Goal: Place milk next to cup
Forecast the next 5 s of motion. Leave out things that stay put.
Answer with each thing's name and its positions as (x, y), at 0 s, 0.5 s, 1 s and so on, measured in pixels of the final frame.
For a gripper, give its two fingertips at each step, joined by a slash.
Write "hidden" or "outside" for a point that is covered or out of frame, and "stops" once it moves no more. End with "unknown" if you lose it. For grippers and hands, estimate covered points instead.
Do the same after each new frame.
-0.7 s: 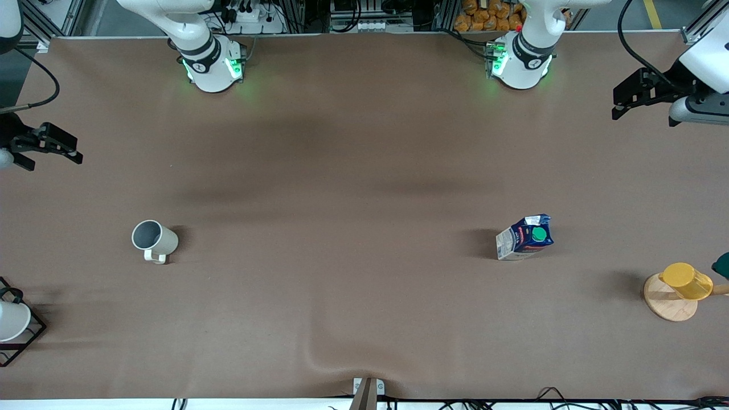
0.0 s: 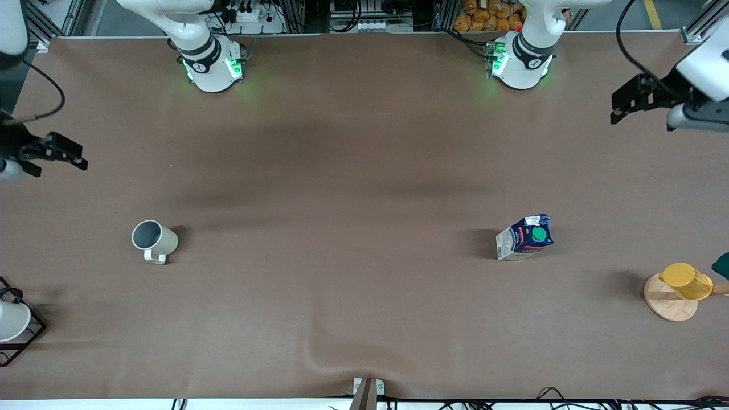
white-grey mug: (154, 239) (154, 239) (154, 239) (155, 239) (156, 239) (160, 244) (204, 235) (293, 223) (348, 226) (355, 227) (362, 228)
blue and white milk carton: (524, 237) (524, 237) (524, 237) (524, 237) (524, 237) (524, 237) (526, 239) (526, 242) (510, 231) (500, 225) (489, 217)
robot's left gripper: (612, 124)/(663, 130) (570, 194)/(614, 197) (532, 229)/(571, 232) (523, 233)/(560, 235) (517, 233)/(552, 234) (515, 235)/(541, 237) (523, 238)/(538, 239) (533, 235)/(547, 236) (512, 224)/(526, 224) (510, 223)/(524, 223) (492, 209)/(505, 209)
robot's right gripper: (42, 173)/(84, 167) (51, 214)/(89, 211) (78, 230)/(110, 228) (116, 236)/(141, 234) (126, 242)/(145, 241) (140, 242)/(142, 242) (183, 230)/(184, 230) (280, 213)/(281, 213) (345, 217)/(346, 217) (350, 218)/(357, 223) (314, 213)/(339, 233)

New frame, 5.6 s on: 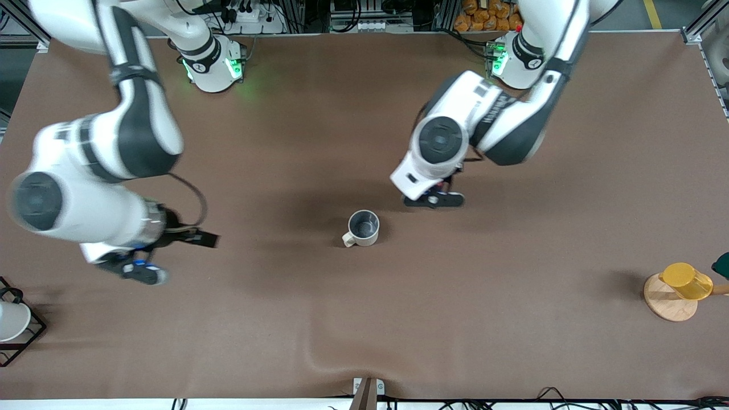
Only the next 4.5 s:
blue and white milk carton: (439, 184) (412, 186) (386, 187) (367, 189) stops
robot's left gripper: (423, 174)/(436, 174) (379, 162)/(392, 162) (360, 173)/(372, 173) (362, 178)/(374, 178) (362, 183)/(375, 182) (345, 179)/(377, 179) (380, 186)/(419, 181) (550, 233)/(591, 223) (579, 180)/(625, 177) (607, 135)/(658, 140)
robot's right gripper: (181, 229)/(216, 240) (94, 227)/(131, 228) (54, 184)/(95, 182) (69, 169)/(107, 167) (52, 169)/(94, 167) stops

